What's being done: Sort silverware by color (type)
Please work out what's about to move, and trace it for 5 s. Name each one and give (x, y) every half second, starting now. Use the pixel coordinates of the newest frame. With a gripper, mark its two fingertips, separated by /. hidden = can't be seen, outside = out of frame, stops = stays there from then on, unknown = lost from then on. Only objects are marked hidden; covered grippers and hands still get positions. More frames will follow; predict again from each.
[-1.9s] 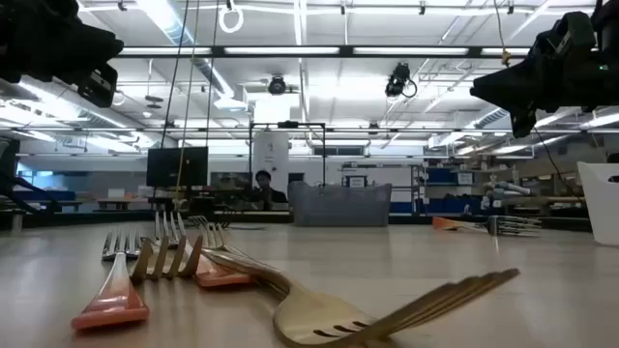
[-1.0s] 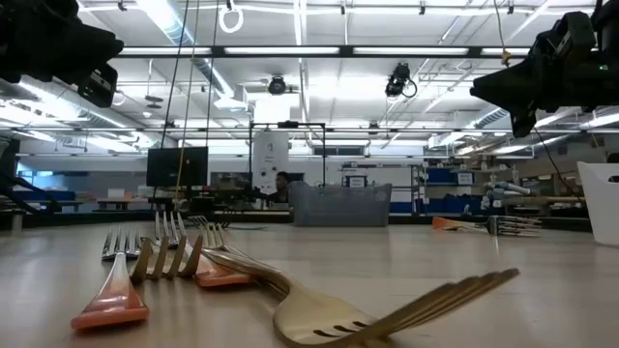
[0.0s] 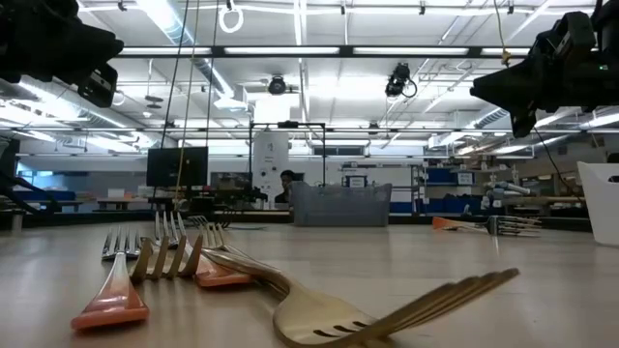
robot's left gripper: (119, 44)/(113, 38) (119, 44)/(113, 39) (120, 39)/(114, 33) (141, 11)/(137, 8) (162, 39)/(161, 36) (173, 68)/(174, 66) (188, 59)/(189, 58) (202, 81)/(203, 79) (213, 115)/(214, 114) stops
robot's right gripper: (473, 85)/(470, 93) (473, 85)/(470, 93) (472, 85)/(470, 92) (471, 71)/(470, 79) (462, 103)/(462, 109) (450, 136)/(452, 140) (439, 166)/(443, 169) (443, 180)/(448, 181) (465, 207)/(470, 205) (470, 220)/(474, 218) (467, 227)/(472, 225)

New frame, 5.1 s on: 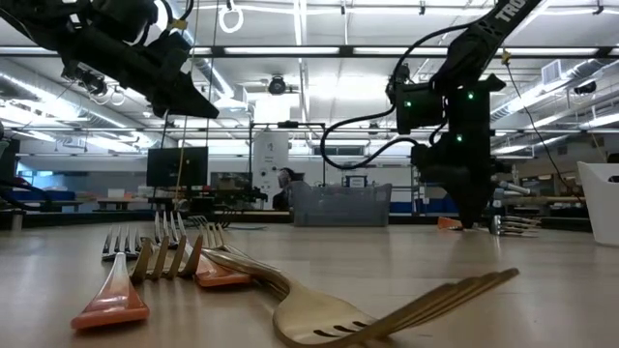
orange-handled fork: (488, 225) (495, 225) (495, 220) (482, 209) (464, 201) (438, 194) (403, 182) (369, 166) (344, 156) (332, 160) (335, 179)
robot's right gripper: (468, 228)/(473, 226) (472, 228)/(473, 228) (478, 225)/(479, 224) (463, 213)/(464, 213) (439, 201)/(439, 201) (416, 195)/(416, 195) (393, 183)/(393, 182) (354, 165)/(354, 165) (335, 155)/(336, 154) (324, 152)/(324, 152) (332, 176)/(332, 176)

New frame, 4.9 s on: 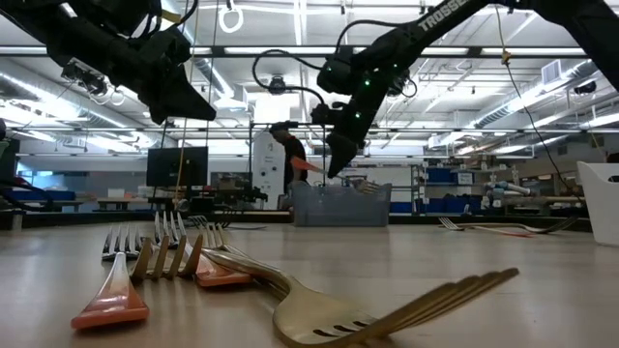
orange-handled fork: (335, 177) (340, 193) (344, 206) (345, 213) stops
robot's right gripper: (330, 175)/(331, 174) (332, 192)/(333, 192) (335, 200)/(336, 200) (338, 192)/(341, 191) (332, 169)/(336, 168) (330, 166)/(334, 166) (329, 163)/(332, 162) (353, 180)/(355, 179) (391, 189)/(396, 189) (430, 213)/(435, 211) (459, 219)/(466, 217)

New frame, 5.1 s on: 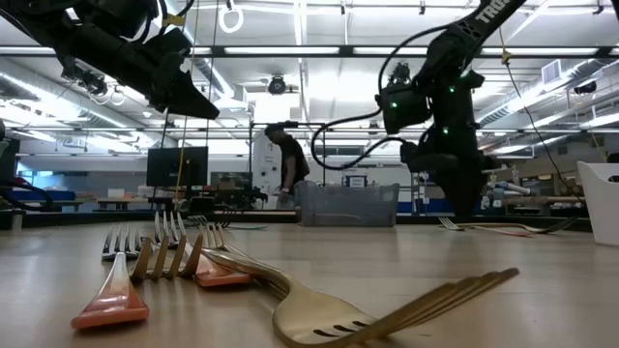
pink-handled fork: (485, 228) (485, 228) (485, 228) (481, 228) (460, 216) (438, 187) (405, 168) (366, 154) (339, 143) (335, 147) (341, 162)
robot's right gripper: (463, 221)/(469, 220) (466, 224)/(472, 222) (471, 232)/(477, 231) (471, 233)/(472, 233) (444, 214)/(444, 214) (419, 184)/(420, 184) (387, 163)/(387, 163) (348, 148)/(349, 149) (326, 131)/(326, 131) (322, 140)/(322, 139) (331, 153)/(332, 153)

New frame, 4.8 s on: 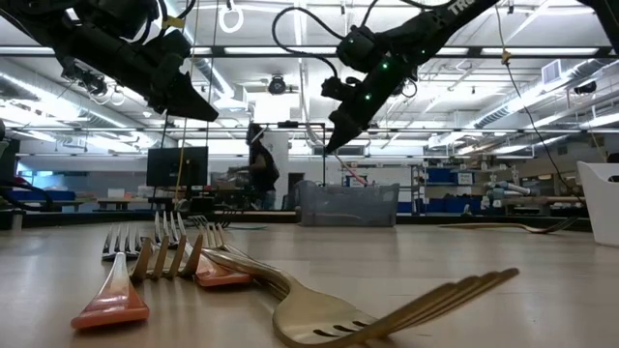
pink-handled fork: (338, 158) (346, 169) (354, 180) (360, 187) (361, 199) (360, 214) stops
robot's left gripper: (214, 119)/(216, 116) (213, 119)/(216, 116) (213, 119)/(216, 116) (213, 119)/(216, 116) (213, 119)/(216, 116) (213, 119)/(216, 116) (200, 139)/(203, 136) (187, 168)/(190, 168) (185, 171)/(185, 172) (189, 187)/(182, 190) (195, 198)/(187, 201)
robot's right gripper: (328, 149)/(329, 149) (337, 159)/(338, 159) (348, 176)/(348, 176) (353, 183)/(354, 183) (352, 183)/(354, 183) (355, 184)/(358, 184) (343, 169)/(345, 170) (317, 151)/(319, 151) (306, 146)/(307, 147) (290, 125)/(293, 130) (312, 140)/(315, 142)

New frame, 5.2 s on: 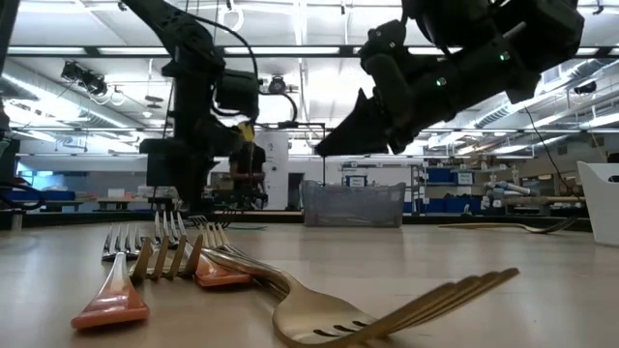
black fork: (199, 223) (199, 223) (199, 223) (199, 223) (199, 223) (199, 223) (199, 223) (199, 223) (200, 223) (202, 221) (200, 209)
robot's left gripper: (194, 203)/(186, 205) (192, 210)/(183, 212) (193, 211)/(184, 213) (190, 210)/(181, 213) (193, 211)/(183, 213) (184, 221)/(172, 223) (195, 210)/(184, 213) (200, 216)/(188, 219) (192, 223)/(186, 224) (187, 221)/(185, 221) (188, 188)/(187, 189)
robot's right gripper: (319, 150)/(322, 153) (329, 163)/(332, 165) (331, 163)/(333, 165) (331, 163)/(333, 165) (331, 163)/(333, 165) (330, 162)/(333, 164) (329, 159)/(332, 162) (329, 160)/(332, 162) (330, 161)/(333, 164) (330, 161)/(332, 163) (327, 154)/(329, 157)

